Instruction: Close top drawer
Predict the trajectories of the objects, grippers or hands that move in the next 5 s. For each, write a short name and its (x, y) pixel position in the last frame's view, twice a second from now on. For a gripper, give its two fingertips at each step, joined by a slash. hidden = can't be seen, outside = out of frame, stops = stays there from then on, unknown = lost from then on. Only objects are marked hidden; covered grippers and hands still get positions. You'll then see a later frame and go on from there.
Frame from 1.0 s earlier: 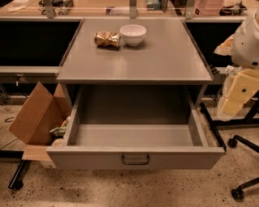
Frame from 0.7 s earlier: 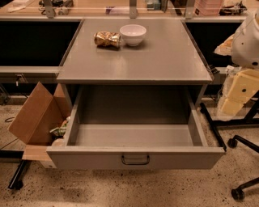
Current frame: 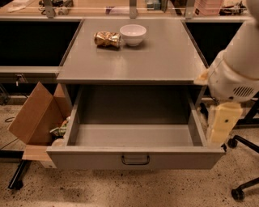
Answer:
grey top drawer: (135, 128) (135, 128) (135, 128) (135, 128) (135, 128) (135, 128) (135, 128) (135, 127) (135, 127) (135, 123) (135, 116)
white gripper with yellow fingers: (195, 82)/(213, 146) (187, 121)/(204, 172) (188, 154)/(194, 173) (189, 173)/(190, 177) (186, 174)/(188, 178) (183, 174)/(184, 178) (178, 173)/(180, 176) (176, 170)/(178, 174) (176, 170)/(178, 174) (174, 157)/(182, 187) (173, 145)/(188, 198)

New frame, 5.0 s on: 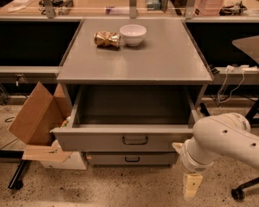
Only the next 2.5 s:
grey top drawer: (135, 116) (135, 114) (135, 113) (134, 109) (134, 107) (134, 106)
white gripper with yellow fingers: (173, 145)/(188, 198) (171, 140)/(182, 176) (171, 137)/(174, 150) (171, 134)/(173, 139) (169, 128)/(175, 144) (168, 124)/(178, 153)

